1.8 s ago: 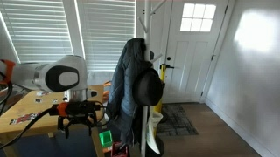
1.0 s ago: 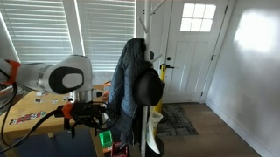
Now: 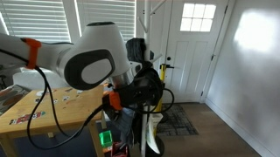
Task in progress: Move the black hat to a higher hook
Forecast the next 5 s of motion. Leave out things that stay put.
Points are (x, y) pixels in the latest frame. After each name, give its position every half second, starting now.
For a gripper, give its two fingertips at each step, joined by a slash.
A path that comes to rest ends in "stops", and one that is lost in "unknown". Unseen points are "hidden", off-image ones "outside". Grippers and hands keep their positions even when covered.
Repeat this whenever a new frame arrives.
black hat: (148, 87) (148, 87) (148, 87) (148, 87) (148, 87) (148, 87) (147, 87) (148, 86) (156, 80) (165, 66) (164, 53)
gripper: (142, 109)/(123, 114) (148, 94)/(129, 96) (150, 92)/(133, 94) (150, 90)/(133, 92) (152, 88)/(136, 88) (154, 86)/(141, 86) (150, 86)/(145, 85) (150, 86)/(149, 86) (159, 79)/(157, 79) (170, 62)/(168, 62) (162, 37)/(161, 37)

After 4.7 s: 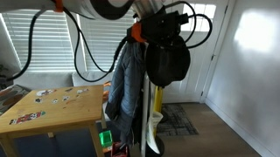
black hat: (168, 59) (161, 48) (153, 36) (149, 31) (142, 26) (141, 28) (141, 30) (140, 34) (140, 38) stops
gripper: (170, 50)/(168, 51) (154, 27)/(152, 27) (151, 22)/(150, 22) (150, 22)/(149, 22) (141, 17)/(140, 17) (138, 18)/(137, 18) (139, 20)/(138, 20) (140, 27)/(138, 28) (142, 26)/(135, 30) (137, 17)/(123, 26) (115, 21)/(98, 28)

